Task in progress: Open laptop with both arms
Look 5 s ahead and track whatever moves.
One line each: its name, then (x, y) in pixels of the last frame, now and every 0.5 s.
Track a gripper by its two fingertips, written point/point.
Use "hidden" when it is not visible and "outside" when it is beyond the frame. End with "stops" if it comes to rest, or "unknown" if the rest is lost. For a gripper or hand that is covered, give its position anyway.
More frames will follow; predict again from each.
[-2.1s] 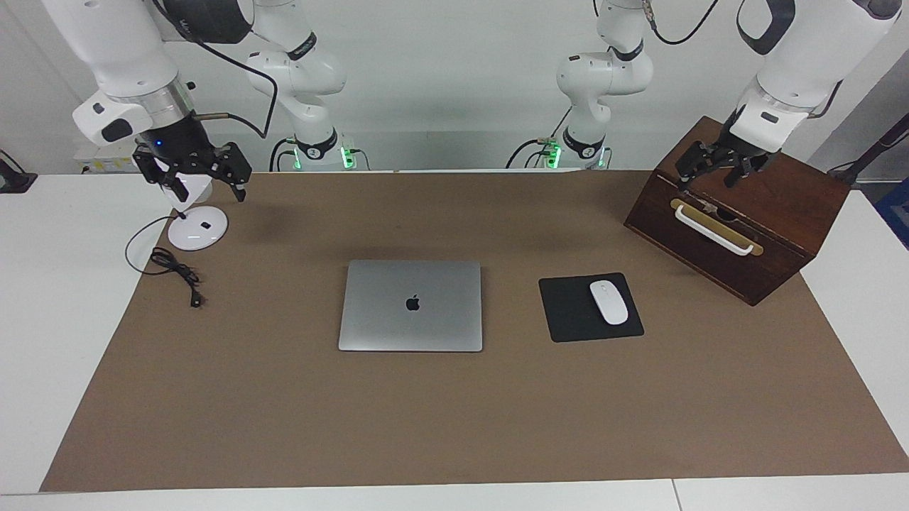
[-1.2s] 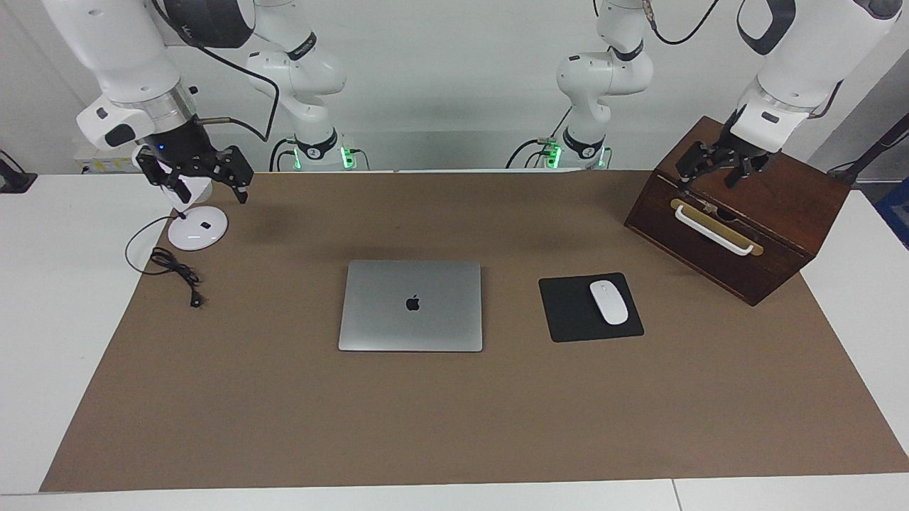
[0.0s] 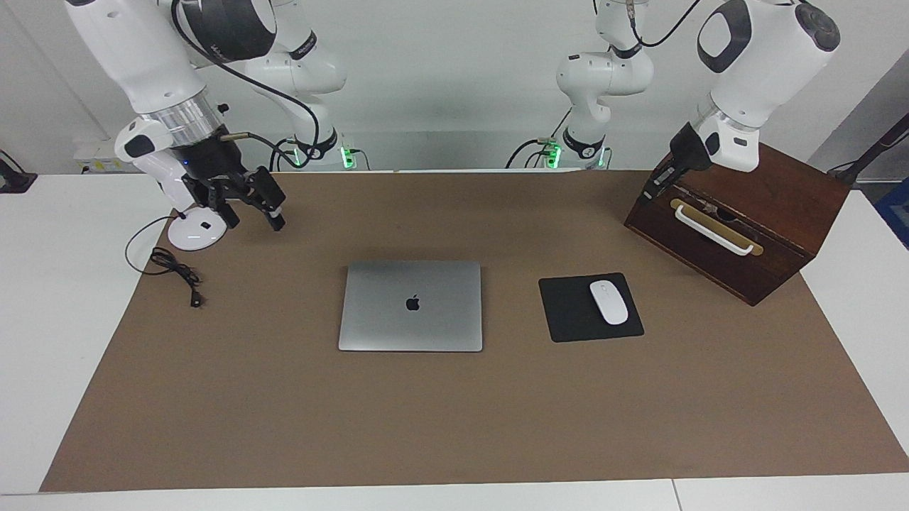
robot's left gripper: (645, 202)/(645, 201) (612, 219)/(612, 218) (572, 237)/(572, 237) (536, 255)/(536, 255) (521, 271)/(520, 270) (496, 270)/(496, 269) (487, 271)/(486, 271) (479, 271)/(479, 271) stops
robot's right gripper: (236, 225)/(278, 227) (306, 251)/(334, 256) (349, 264)/(364, 276) (375, 244)/(386, 256) (408, 232)/(416, 245) (405, 234)/(412, 248) (401, 232)/(409, 246) (396, 234)/(404, 249) (392, 243)/(398, 256) stops

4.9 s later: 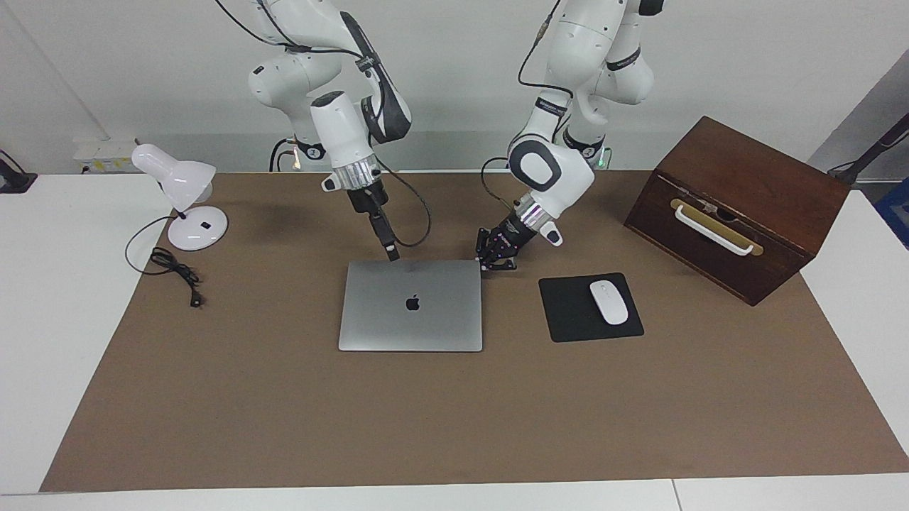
robot's right gripper: (390, 248)/(395, 259) (391, 248)/(395, 259) (403, 240)/(407, 252) (401, 240)/(405, 252) (399, 246)/(404, 259) (402, 248)/(408, 260) (402, 253)/(408, 265) (399, 257)/(405, 269) (394, 263)/(400, 275) (396, 264)/(401, 276) (399, 269)/(404, 282)

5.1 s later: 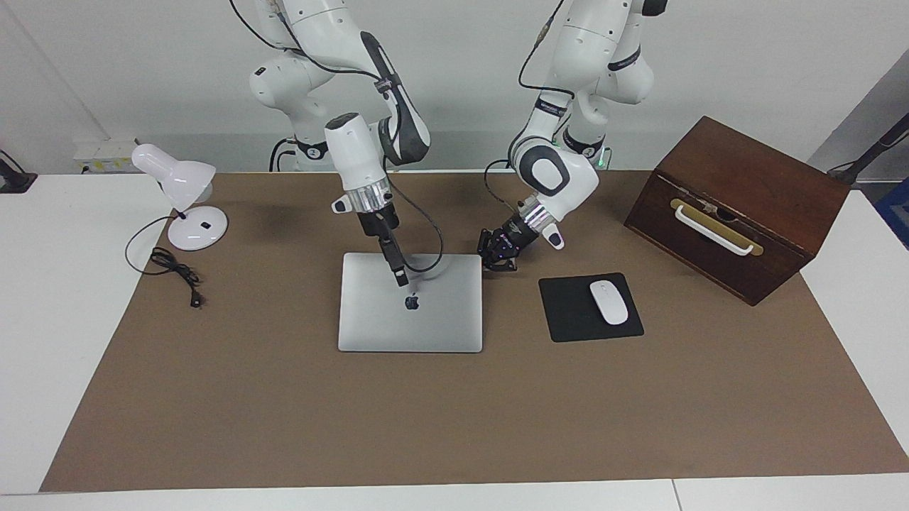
robot's left gripper: (473, 275)/(473, 275) (473, 275)/(473, 275) (473, 275)/(473, 275) (473, 275)/(473, 275) (473, 275)/(473, 275) (473, 275)/(473, 275) (473, 275)/(473, 275) (473, 275)/(473, 275) (473, 275)/(473, 275) (478, 284)/(478, 284) (506, 296)/(506, 296)
robot's right gripper: (398, 271)/(404, 284) (401, 276)/(406, 288) (403, 280)/(408, 291) (396, 287)/(400, 300) (389, 293)/(393, 306) (377, 302)/(381, 316) (367, 313)/(370, 328) (361, 321)/(365, 337) (374, 309)/(380, 326) (357, 271)/(360, 288) (302, 241)/(311, 255)

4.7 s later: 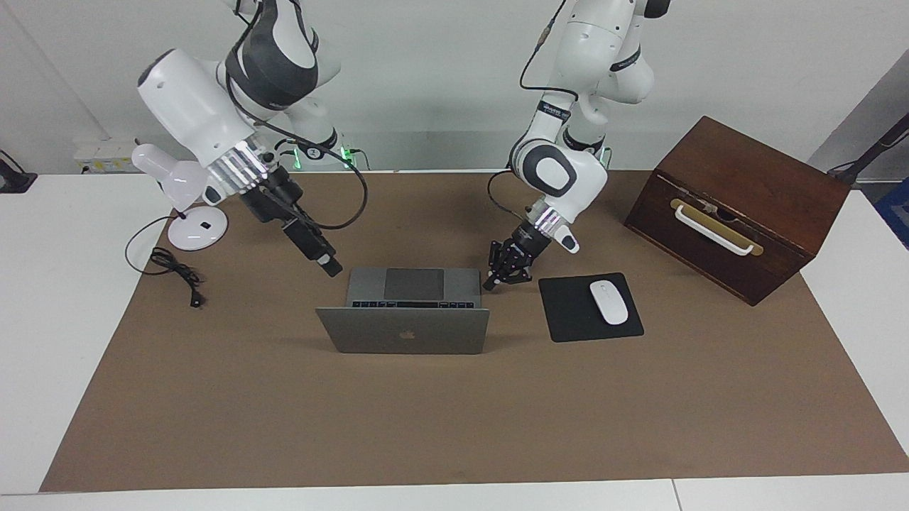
robot's left gripper: (488, 290)/(488, 290) (527, 303)/(526, 303) (578, 316)/(578, 316) (628, 313)/(628, 312) (661, 289)/(662, 289) (672, 231)/(672, 230) (666, 205)/(676, 202) (667, 204)/(703, 194) (678, 192)/(719, 185) stops
robot's right gripper: (332, 257)/(337, 272) (280, 233)/(298, 244) (207, 218)/(247, 222) (176, 203)/(226, 206) (173, 184)/(225, 188) (166, 180)/(216, 184) (152, 179)/(205, 181) (152, 179)/(205, 181) (158, 180)/(210, 182) stops

